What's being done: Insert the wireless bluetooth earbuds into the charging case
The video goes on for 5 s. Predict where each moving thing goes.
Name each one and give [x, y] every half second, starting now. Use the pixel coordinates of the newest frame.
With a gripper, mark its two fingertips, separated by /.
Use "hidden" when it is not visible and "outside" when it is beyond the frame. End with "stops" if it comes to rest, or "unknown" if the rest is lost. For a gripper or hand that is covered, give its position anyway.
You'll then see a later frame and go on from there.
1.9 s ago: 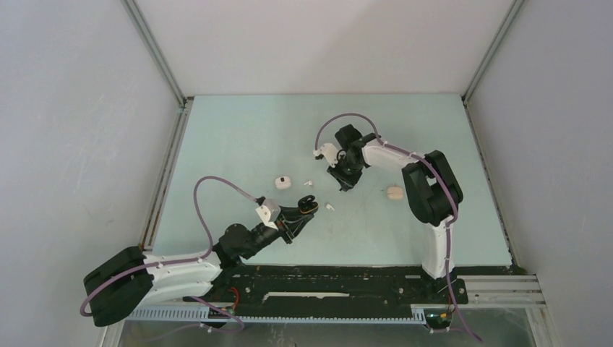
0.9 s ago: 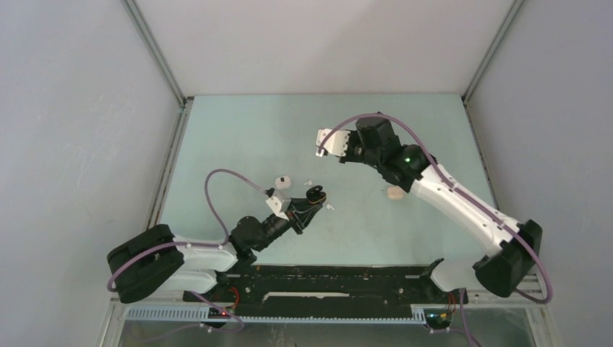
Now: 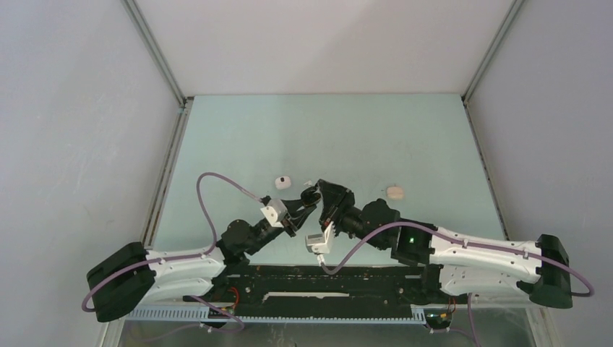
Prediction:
robot's right gripper: [318, 185]/[318, 182] [311, 196]/[310, 194] [311, 199]/[310, 197] [311, 201]/[310, 199] [312, 204]/[311, 202] [312, 204]/[311, 202] [312, 205]/[310, 203] [311, 205]/[310, 203] [311, 207]/[310, 206] stops

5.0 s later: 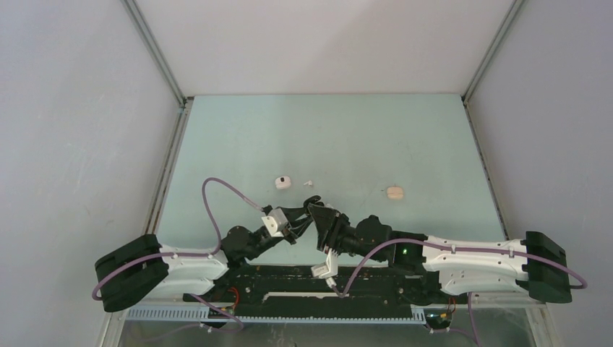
black charging case: [312, 205] [312, 205] [313, 207] hidden [323, 213] [325, 212] [326, 200] stops
robot's left gripper: [315, 209]/[318, 213] [316, 209]/[318, 214] [316, 211]/[319, 215] [317, 210]/[319, 214] [321, 215]/[323, 220] [327, 216]/[328, 220] [329, 207]/[330, 211] stops
robot's right gripper: [313, 211]/[308, 207] [315, 210]/[306, 203] [315, 210]/[303, 200] [327, 213]/[311, 194] [331, 206]/[322, 175] [346, 194]/[344, 180] [336, 196]/[335, 192] [333, 198]/[332, 197] [325, 205]/[325, 205] stops

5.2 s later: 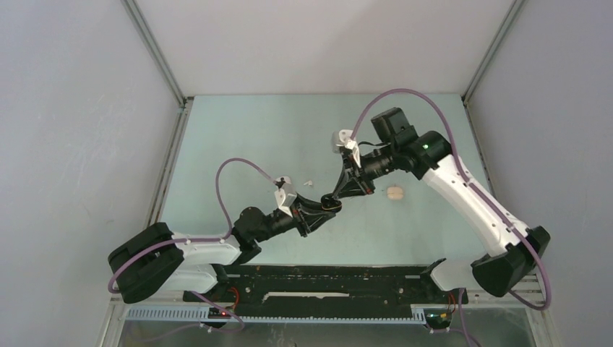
black charging case: [330, 202] [337, 205] [339, 206] [347, 197] [374, 183] [371, 195] stops
white charging case: [283, 182] [283, 182] [283, 182] [283, 182] [283, 182] hidden hidden hidden hidden [281, 193] [280, 201]
robot's left gripper: [333, 208]/[335, 212] [338, 212]/[340, 216] [339, 215]/[341, 219] [349, 199]/[351, 202] [374, 190]/[377, 189] [366, 200]/[377, 197] [313, 187]/[327, 188] [265, 195]/[281, 190] [281, 172]/[297, 168] [286, 187]/[301, 185] [272, 186]/[287, 185]
robot's right gripper: [333, 197]/[333, 196] [341, 214]/[339, 186] [341, 232]/[334, 203] [365, 204]/[373, 176] [405, 158]/[426, 156] [401, 160]/[423, 155] [376, 172]/[393, 158] [329, 193]/[336, 175] [338, 180]/[347, 164] stops

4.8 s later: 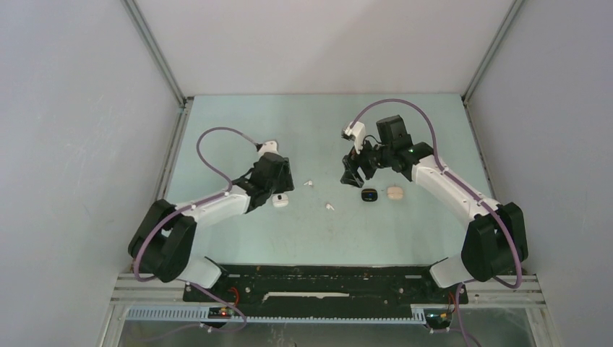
white charging case: [280, 200] [281, 201] hidden [297, 197] [297, 197] [297, 197] [296, 197] [311, 202] [322, 202] hidden hidden
robot's left gripper: [276, 182]/[291, 180] [276, 194]/[292, 194] [286, 206]/[301, 206] [295, 205]/[310, 206] [261, 196]/[277, 193] [248, 197]/[263, 194] [248, 198]/[264, 195] [253, 197]/[270, 194] [301, 200]/[311, 200] [314, 199]/[321, 199] [322, 200]/[325, 200]
robot's right gripper: [342, 180]/[350, 165] [342, 182]/[350, 167] [342, 183]/[351, 168] [342, 184]/[351, 169] [318, 212]/[321, 194] [294, 195]/[296, 179] [296, 205]/[298, 191] [311, 207]/[313, 197] [325, 204]/[326, 192] stops

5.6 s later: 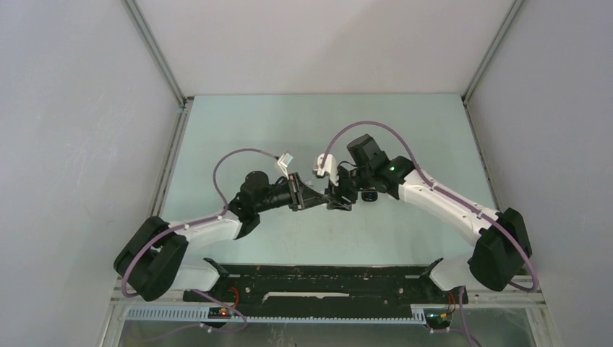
white charging case: hidden [329, 223] [332, 229] [333, 230] [338, 228] [336, 228] [333, 230] [336, 229] stops
robot's left gripper: [326, 200]/[327, 199] [327, 224]/[328, 227] [335, 229]/[335, 233] [334, 225]/[336, 234] [336, 224]/[338, 235] [337, 228]/[339, 238] stops
robot's right gripper: [328, 206]/[329, 191] [347, 212]/[346, 202] [340, 236]/[338, 226] [340, 235]/[339, 230] [346, 233]/[345, 227] [344, 232]/[343, 226] [342, 233]/[341, 227] [344, 232]/[343, 226] [340, 217]/[340, 209] [355, 226]/[354, 209] [350, 237]/[348, 218]

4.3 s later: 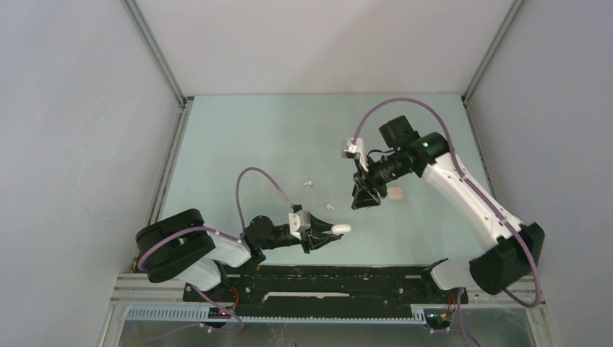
white charging case: [341, 229] [339, 230] [338, 232] [339, 231] [338, 228] [315, 218] [303, 212] [300, 210] stops
robot's left gripper: [340, 230]/[341, 235] [340, 231]/[341, 236] [340, 232]/[341, 237] [340, 234]/[341, 239] [340, 233]/[341, 238] [319, 222]/[320, 227] [297, 214]/[299, 218] stops
robot's right gripper: [351, 208]/[352, 197] [353, 232]/[352, 212] [347, 236]/[346, 219] [345, 229]/[344, 214] [349, 221]/[347, 206] [350, 196]/[352, 188] [330, 204]/[332, 197] [327, 206]/[329, 197] stops

